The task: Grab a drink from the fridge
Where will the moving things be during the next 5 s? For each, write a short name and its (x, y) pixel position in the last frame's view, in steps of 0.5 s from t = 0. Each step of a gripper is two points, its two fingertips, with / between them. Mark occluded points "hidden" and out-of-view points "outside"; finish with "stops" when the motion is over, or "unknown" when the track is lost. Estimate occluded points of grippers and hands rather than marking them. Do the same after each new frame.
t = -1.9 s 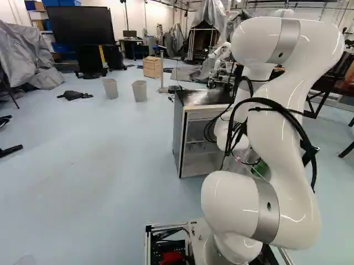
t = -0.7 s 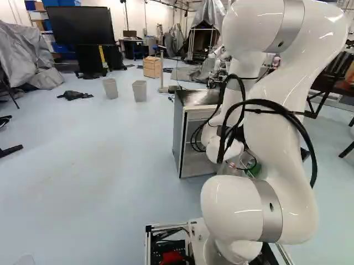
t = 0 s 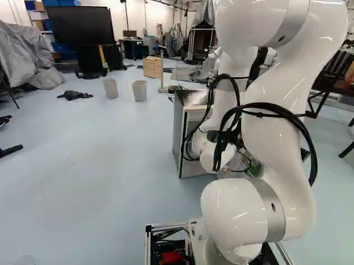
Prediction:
robot's right gripper: (242, 131)/(251, 134) (231, 129)/(240, 132) (220, 128)/(228, 130) (212, 128)/(220, 129) (204, 126)/(213, 127) (195, 125)/(204, 125) (193, 122)/(201, 123) (193, 121)/(200, 121) (193, 117)/(201, 118) (194, 109)/(202, 110) (195, 102)/(203, 103)

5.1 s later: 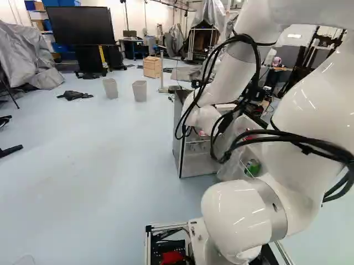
robot's right gripper: (195, 100)/(203, 101) (194, 95)/(201, 96) (193, 96)/(200, 96) (194, 96)/(201, 96) (197, 94)/(204, 95) (196, 93)/(203, 94) (196, 94)/(203, 95) (193, 94)/(206, 96) (192, 95)/(212, 97) (201, 95)/(222, 99) (211, 100)/(233, 106)

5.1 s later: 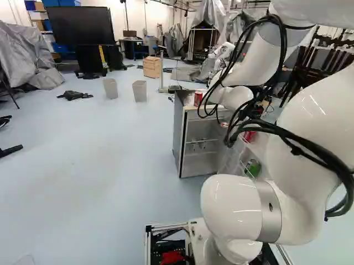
robot's right gripper: (213, 101)/(235, 107) (222, 104)/(245, 114) (233, 100)/(256, 111) (242, 98)/(265, 111) (248, 99)/(270, 114) (252, 103)/(272, 121) (259, 105)/(279, 123) (267, 106)/(286, 125) (270, 110)/(289, 129) (276, 113)/(295, 132) (278, 118)/(296, 137)

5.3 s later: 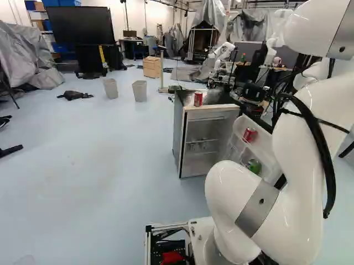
black mini fridge door: (252, 156) (252, 156) (252, 156) (252, 156) (251, 156) (248, 157) (245, 158) (241, 159) (236, 160) (230, 160) (225, 160)
robot's right gripper: (277, 121)/(294, 140) (274, 126)/(291, 145) (272, 126)/(289, 145) (270, 126)/(287, 145) (267, 127)/(284, 145) (264, 127)/(281, 146) (260, 128)/(278, 147) (256, 129)/(274, 148) (252, 129)/(270, 148) (247, 130)/(265, 149) (241, 130)/(259, 149)

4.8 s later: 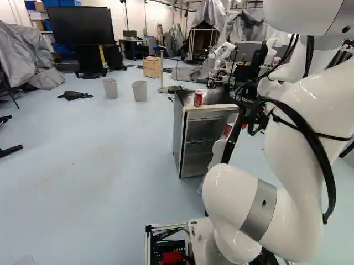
black mini fridge door: (227, 160) (222, 159) (217, 158) (214, 156) (213, 155) (212, 152) (211, 150) (211, 149) (211, 148) stops
robot's right gripper: (243, 130)/(261, 149) (237, 130)/(256, 149) (229, 129)/(248, 147) (221, 128)/(240, 144) (213, 127)/(232, 142) (205, 125)/(224, 139) (198, 124)/(217, 136) (193, 122)/(212, 134) (191, 121)/(210, 132) (191, 119)/(209, 130) (190, 118)/(208, 129)

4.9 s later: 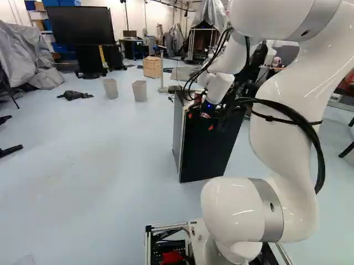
robot's right gripper: (190, 118)/(209, 129) (190, 117)/(208, 128) (190, 119)/(208, 130) (192, 121)/(211, 132) (196, 121)/(217, 129) (195, 119)/(216, 122) (195, 119)/(215, 121) (194, 118)/(214, 120) (194, 119)/(214, 121) (192, 116)/(213, 118) (189, 106)/(210, 107)

